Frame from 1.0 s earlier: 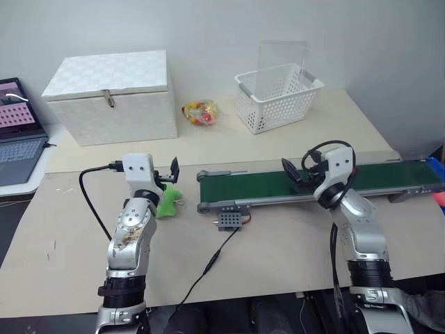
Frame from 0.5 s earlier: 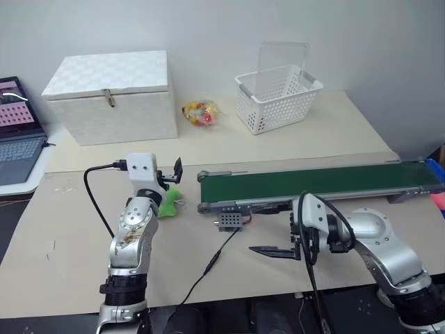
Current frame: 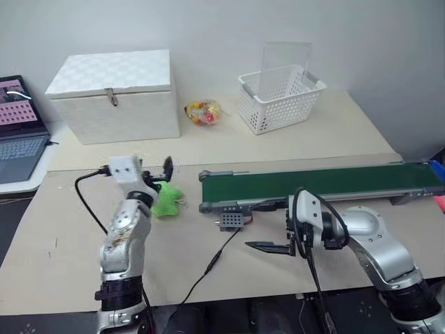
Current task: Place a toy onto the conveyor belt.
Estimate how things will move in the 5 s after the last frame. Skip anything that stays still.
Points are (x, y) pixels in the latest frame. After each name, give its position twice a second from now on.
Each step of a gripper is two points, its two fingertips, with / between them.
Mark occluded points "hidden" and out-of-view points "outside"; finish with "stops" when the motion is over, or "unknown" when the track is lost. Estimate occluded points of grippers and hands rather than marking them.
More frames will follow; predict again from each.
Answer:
green plush toy: (163, 199) (163, 199) (163, 199) (163, 199) (163, 199) (156, 191) (176, 156) (200, 170) (203, 173) (208, 178) (207, 182)
left gripper: (137, 157)/(170, 157) (140, 173)/(140, 181) (157, 189)/(156, 199) (160, 194)/(158, 202) (163, 198)/(161, 205) (156, 189)/(156, 196) (167, 157)/(175, 164) (200, 166)/(197, 177) (203, 170)/(200, 180) (207, 172)/(203, 189) (207, 167)/(203, 196)
right gripper: (245, 243)/(249, 208) (247, 239)/(251, 207) (246, 238)/(252, 207) (245, 235)/(252, 204) (244, 230)/(253, 196) (245, 221)/(254, 190) (244, 223)/(252, 193) (245, 225)/(252, 195) (245, 224)/(254, 194) stops

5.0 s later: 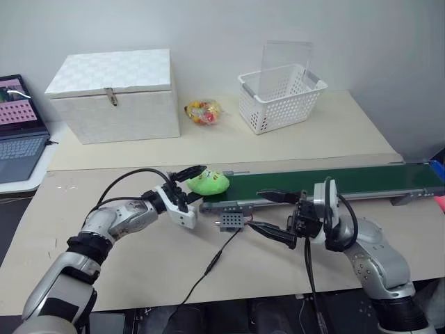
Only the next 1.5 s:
green plush toy: (207, 182) (211, 186) (227, 186) (244, 185)
left gripper: (207, 167)/(203, 196) (211, 168)/(207, 198) (225, 166)/(220, 196) (195, 154)/(193, 179)

